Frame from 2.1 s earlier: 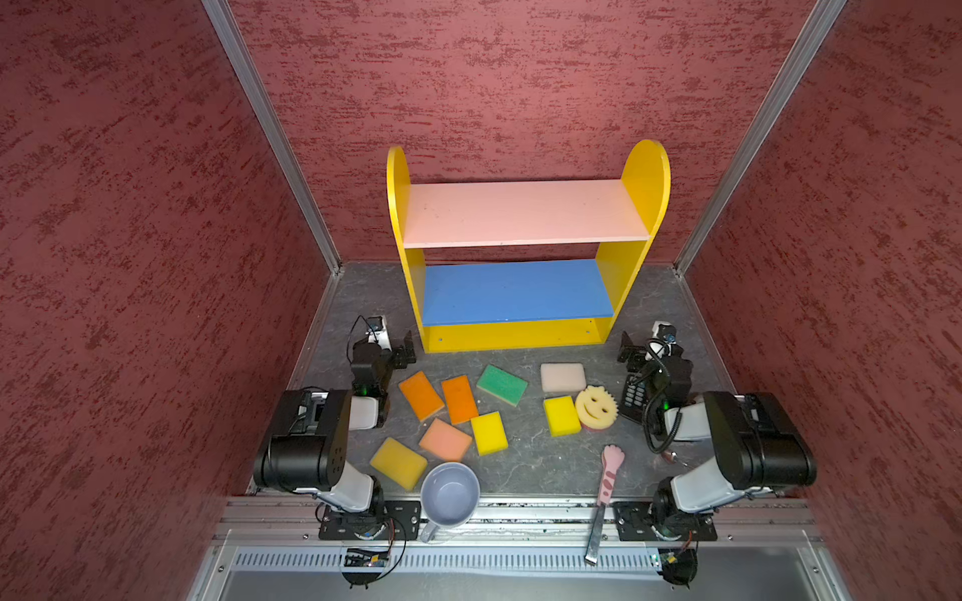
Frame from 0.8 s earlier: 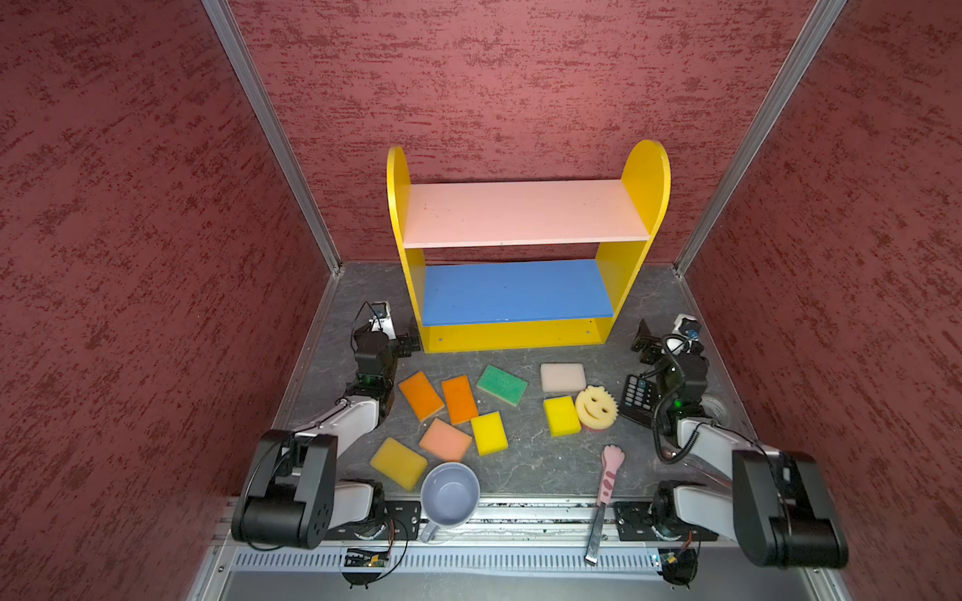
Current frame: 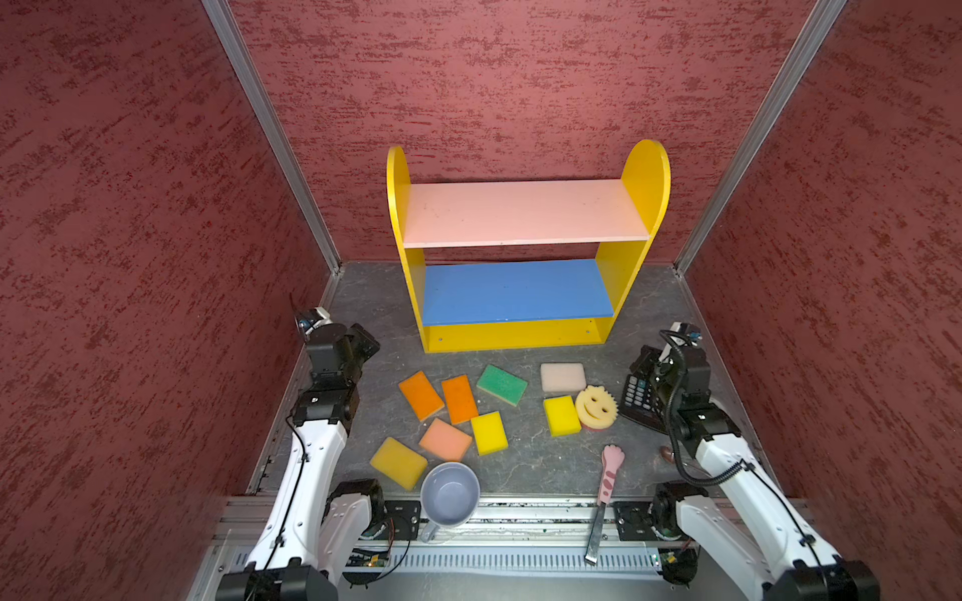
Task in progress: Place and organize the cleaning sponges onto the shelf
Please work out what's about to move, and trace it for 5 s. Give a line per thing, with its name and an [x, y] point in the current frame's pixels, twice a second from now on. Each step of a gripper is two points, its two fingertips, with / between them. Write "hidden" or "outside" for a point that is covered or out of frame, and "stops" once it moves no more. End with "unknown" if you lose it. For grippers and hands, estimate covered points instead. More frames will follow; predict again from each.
orange sponge: [421, 395] [421, 395] [421, 395] [421, 395] [421, 395] [421, 395] [422, 395] [422, 395] [422, 395] [424, 391] [403, 364]
robot's left gripper: [361, 329]/[361, 329] [414, 334]/[415, 334] [427, 323]/[428, 323] [430, 317]/[430, 317] [437, 313]/[438, 312] [406, 353]/[431, 341] [383, 394]/[415, 373] [397, 417]/[417, 402] [407, 414]/[419, 404] [417, 399]/[418, 398] [394, 374]/[395, 374]
robot's right gripper: [639, 348]/[639, 348] [612, 326]/[612, 326] [608, 316]/[608, 316] [600, 304]/[600, 304] [603, 325]/[607, 326] [554, 384]/[570, 381] [489, 372]/[505, 366] [463, 373]/[476, 368] [454, 382]/[464, 376] [444, 383]/[452, 379] [436, 400]/[441, 397]

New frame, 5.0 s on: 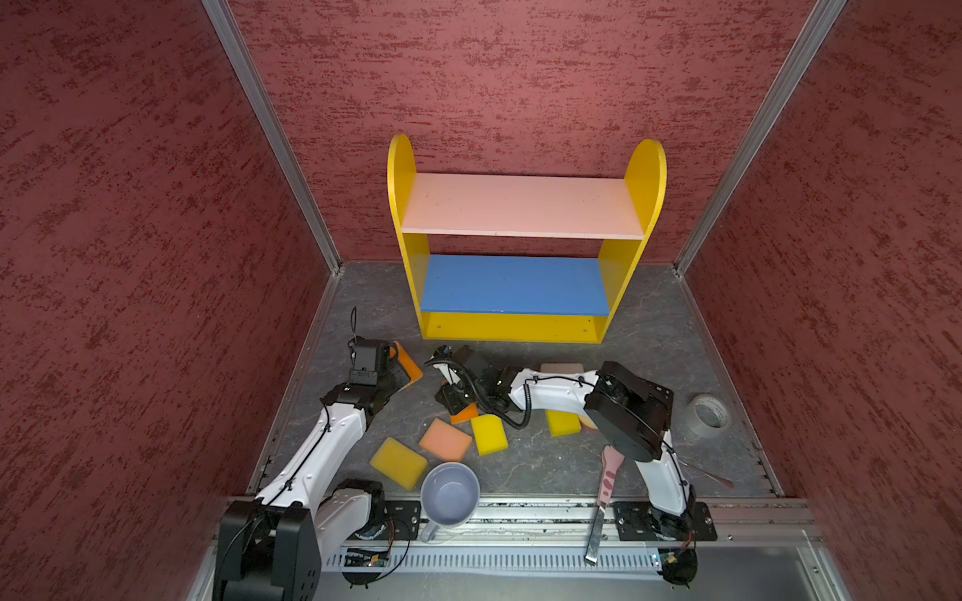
orange sponge: [403, 364] [411, 361] [436, 355] [451, 349] [458, 349] [463, 348] [461, 346] [462, 341] [464, 326] stops
orange sponge: [461, 401] [474, 397] [507, 385] stops
robot's left gripper: [394, 374]/[395, 374] [407, 371]/[407, 371] [431, 360]/[432, 360] [446, 348]/[447, 348] [444, 354]/[462, 350] [436, 345]/[464, 339] [417, 369]/[419, 368] [405, 383]/[407, 382] [406, 385]/[408, 384] [414, 383]/[422, 379] [439, 360]/[440, 360]
robot's right gripper: [436, 399]/[441, 397] [455, 393]/[458, 392] [483, 381]/[489, 380] [464, 368]/[477, 366] [468, 368]/[482, 366] [471, 371]/[483, 368] [462, 376]/[462, 376] [460, 371]/[460, 371] [457, 345]/[457, 345] [481, 357]/[481, 357] [544, 353]/[544, 353]

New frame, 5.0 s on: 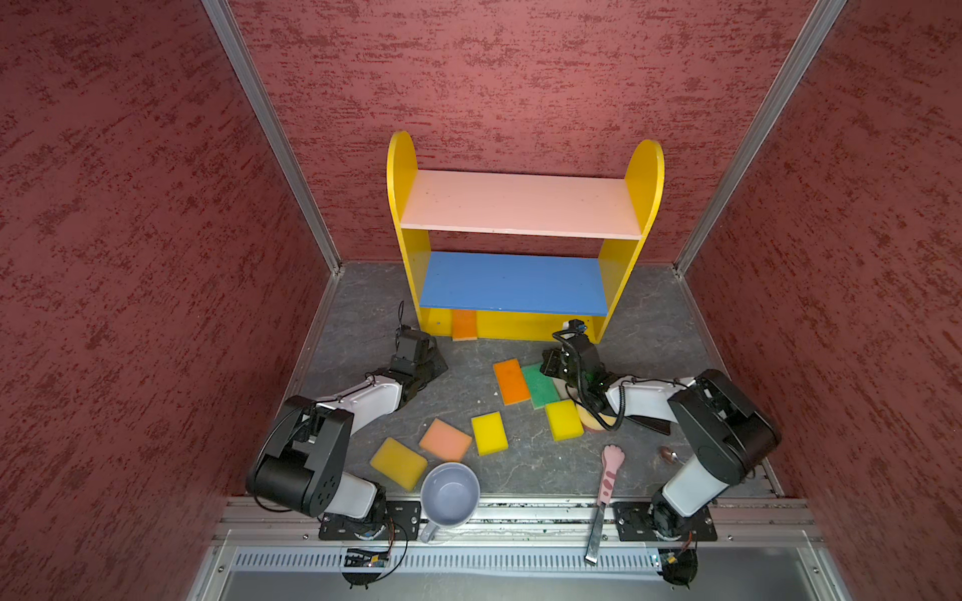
robot's left gripper: [439, 360]/[440, 360] [458, 351]/[458, 351] [463, 352]/[464, 352] [440, 352]/[440, 352] [461, 362]/[461, 362] [468, 353]/[468, 352] [463, 342]/[464, 338] [460, 338]/[461, 334] [466, 336]/[467, 332] [463, 338]/[465, 334] [453, 345]/[456, 338]
robot's right gripper: [543, 353]/[543, 353] [574, 333]/[574, 333] [576, 340]/[576, 340] [511, 353]/[511, 353] [500, 349]/[500, 349] [522, 351]/[522, 351] [529, 356]/[529, 356] [531, 358]/[531, 358] [532, 359]/[532, 359] [532, 361]/[532, 361] [535, 367]/[535, 367]

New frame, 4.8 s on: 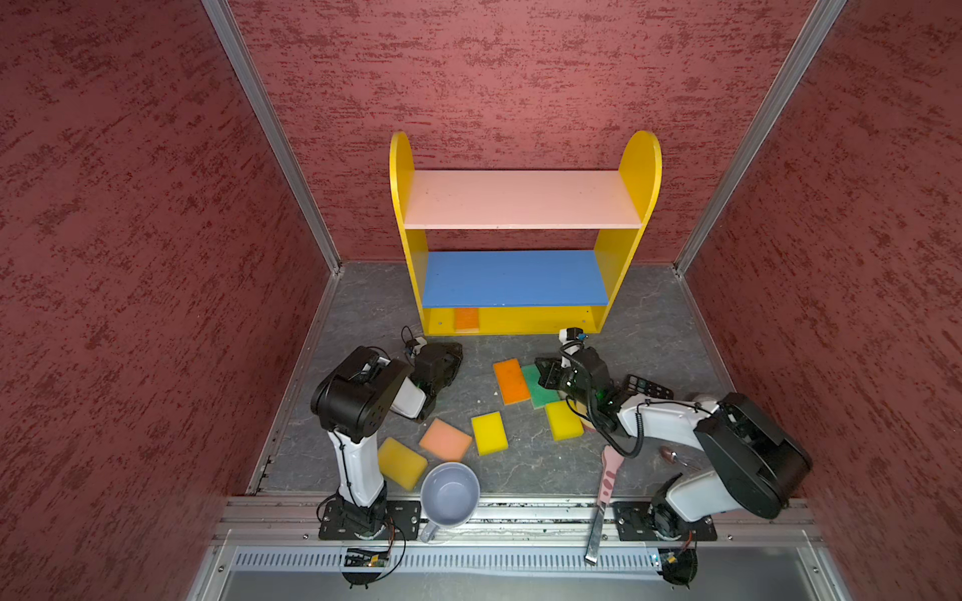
orange sponge: [511, 382] [511, 382] [509, 380] [501, 372] [498, 367] [494, 363] [504, 340] [507, 334] stops
robot's left gripper: [458, 350]/[460, 345] [421, 350]/[433, 335] [410, 389]/[428, 369] [412, 390]/[435, 366] stops
robot's right gripper: [536, 361]/[536, 361] [519, 389]/[526, 388] [515, 396]/[527, 395] [497, 384]/[516, 384] [505, 378]/[521, 380] [502, 378]/[507, 379] [514, 349]/[517, 349] [518, 336]/[528, 337] [529, 343]/[530, 343] [508, 367]/[508, 367] [500, 355]/[500, 355]

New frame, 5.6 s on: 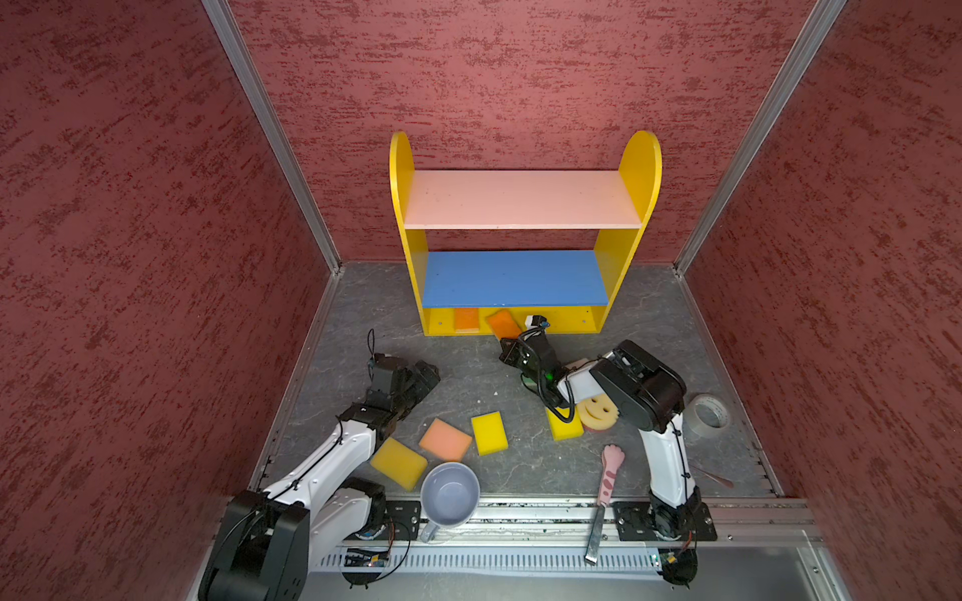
green sponge: [541, 386] [541, 386] [541, 386] [538, 382] [512, 382] [457, 392] stops
robot's right gripper: [503, 340]/[503, 340] [519, 355]/[519, 355] [512, 354]/[512, 354] [534, 360]/[534, 360] [498, 374]/[498, 374] [471, 376]/[471, 376] [493, 365]/[493, 365] [487, 359]/[487, 359] [510, 345]/[510, 345] stops

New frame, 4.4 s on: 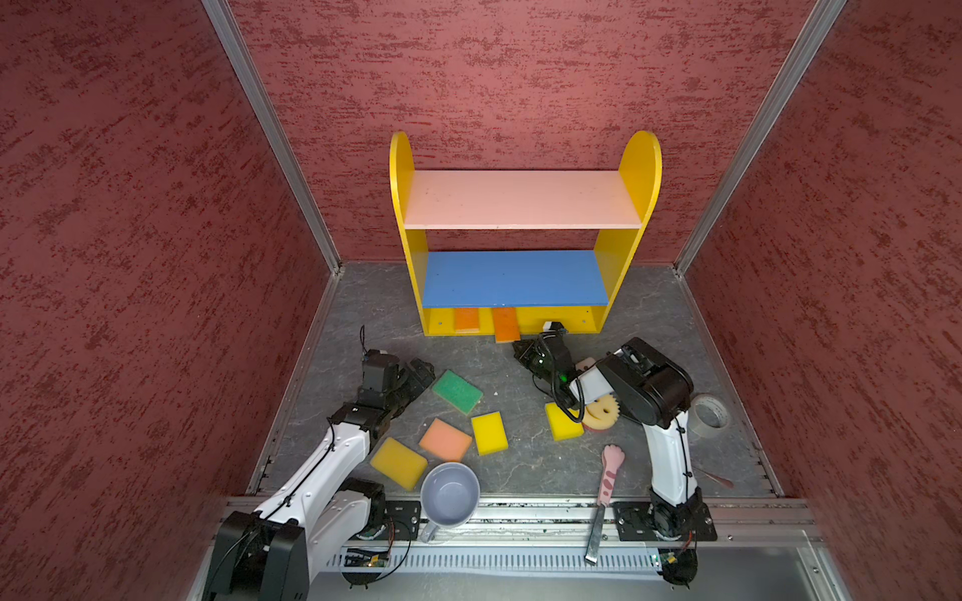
green sponge: [457, 392] [457, 392] [457, 392] [457, 392] [457, 392] [457, 392] [457, 392] [460, 391] [463, 389] [510, 364] [543, 341]
robot's left gripper: [408, 391]/[432, 367] [408, 390]/[432, 367] [408, 391]/[432, 367] [409, 392]/[432, 368] [409, 392]/[432, 369] [409, 392]/[432, 368] [409, 396]/[430, 377] [418, 403]/[439, 385] [431, 394]/[450, 380] [437, 366]/[457, 352] [418, 375]/[439, 358]
robot's right gripper: [514, 344]/[514, 344] [507, 346]/[507, 346] [504, 338]/[504, 338] [507, 331]/[507, 331] [508, 329]/[508, 329] [513, 346]/[513, 346] [496, 369]/[505, 369] [464, 388]/[476, 384] [473, 392]/[473, 392] [523, 372]/[523, 372] [558, 348]/[558, 348]

